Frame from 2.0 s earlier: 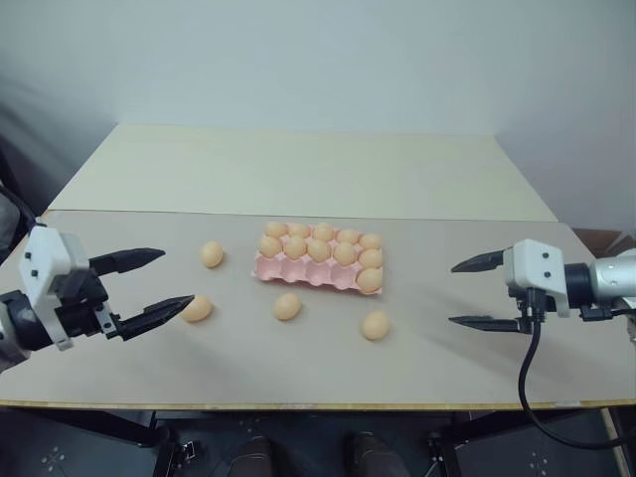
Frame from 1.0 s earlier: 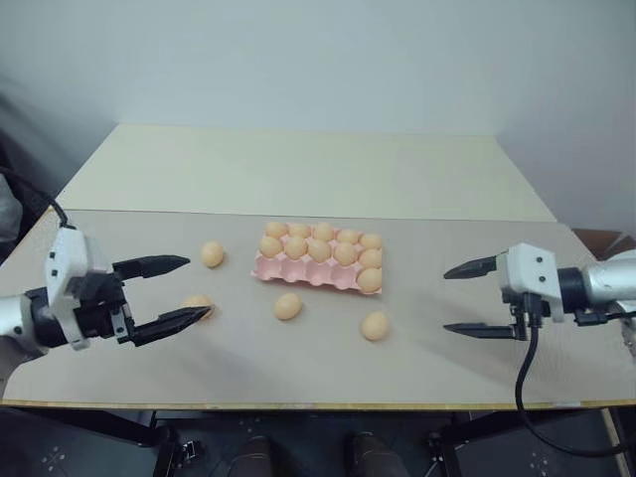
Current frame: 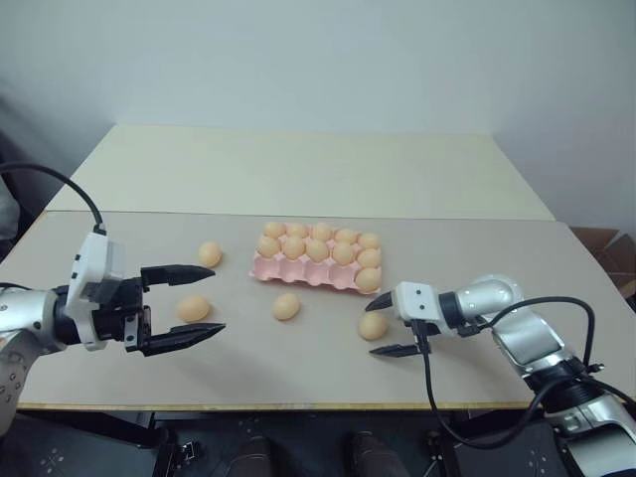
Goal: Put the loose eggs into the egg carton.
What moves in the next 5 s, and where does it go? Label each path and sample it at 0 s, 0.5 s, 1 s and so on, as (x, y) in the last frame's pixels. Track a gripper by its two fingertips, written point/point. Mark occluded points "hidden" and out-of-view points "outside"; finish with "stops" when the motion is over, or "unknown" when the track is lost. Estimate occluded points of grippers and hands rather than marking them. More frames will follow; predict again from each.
brown egg: (375, 325) (375, 325) (343, 258) (342, 270) (344, 273) (340, 273) (342, 273) (343, 273) stops
brown egg: (287, 306) (287, 306) (287, 306) (284, 306) (288, 306) (284, 306) (286, 306) (288, 305) (288, 305) (287, 307) (298, 255)
left gripper: (216, 273)/(226, 325) (216, 276)/(228, 328) (213, 272)/(226, 323) (215, 271)/(228, 321) (212, 274)/(226, 324) (196, 279)/(212, 326) (233, 281)/(249, 324) (271, 283)/(286, 322) (294, 282)/(309, 317) (285, 292)/(302, 316) (293, 243)/(317, 264)
right gripper: (365, 309)/(369, 352) (366, 312)/(369, 340) (337, 244)/(333, 271) (339, 246)/(334, 284) (350, 254)/(346, 297) (396, 288)/(395, 338) (397, 286)/(393, 335) (399, 283)/(391, 331) (399, 281)/(391, 328) stops

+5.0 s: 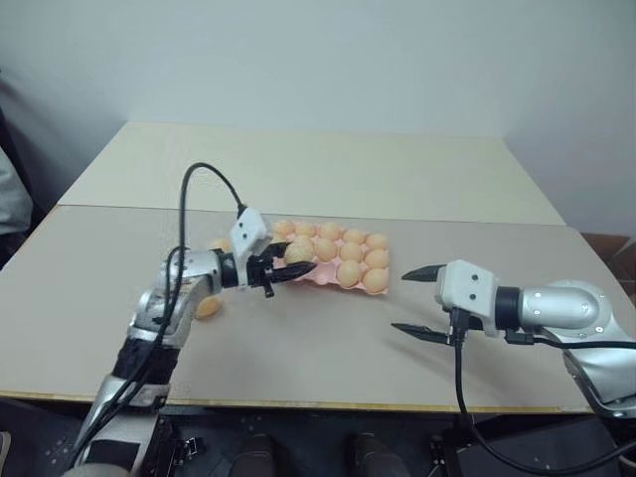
brown egg: (298, 255) (303, 261) (309, 267) (317, 270) stops
brown egg: (205, 305) (199, 307) (194, 308) (196, 307) (196, 307) (196, 307) (196, 307) (195, 310) (247, 263) (284, 258) (294, 267)
left gripper: (293, 243)/(317, 264) (267, 242)/(290, 271) (240, 240)/(264, 277) (165, 251)/(195, 291) (123, 288)/(160, 324) (136, 289)/(176, 316) (197, 284)/(227, 309) (202, 296)/(219, 310) (261, 248)/(274, 266) (295, 244)/(305, 261) (295, 228)/(316, 259)
right gripper: (401, 278)/(391, 324) (404, 278)/(393, 324) (406, 277)/(395, 324) (403, 275)/(396, 325) (406, 273)/(401, 323) (406, 272)/(401, 322) (403, 271)/(395, 322) (406, 275)/(397, 325) (407, 272)/(397, 322) (413, 278)/(399, 327) (416, 275)/(401, 323)

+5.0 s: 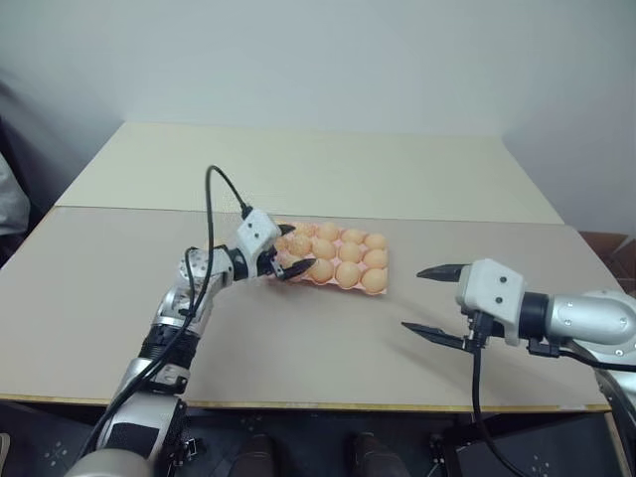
brown egg: (217, 252) (216, 253) (214, 253) (210, 254) (212, 254) (215, 253) (219, 251) (219, 251) (239, 252) (259, 252) (271, 264)
left gripper: (295, 228)/(316, 259) (206, 249)/(233, 284) (109, 272)/(153, 298) (96, 282)/(143, 305) (137, 259)/(178, 279) (177, 236)/(213, 254) (205, 228)/(237, 247) (212, 236)/(241, 257) (236, 242)/(259, 256) (257, 241)/(278, 257) (259, 232)/(279, 257)

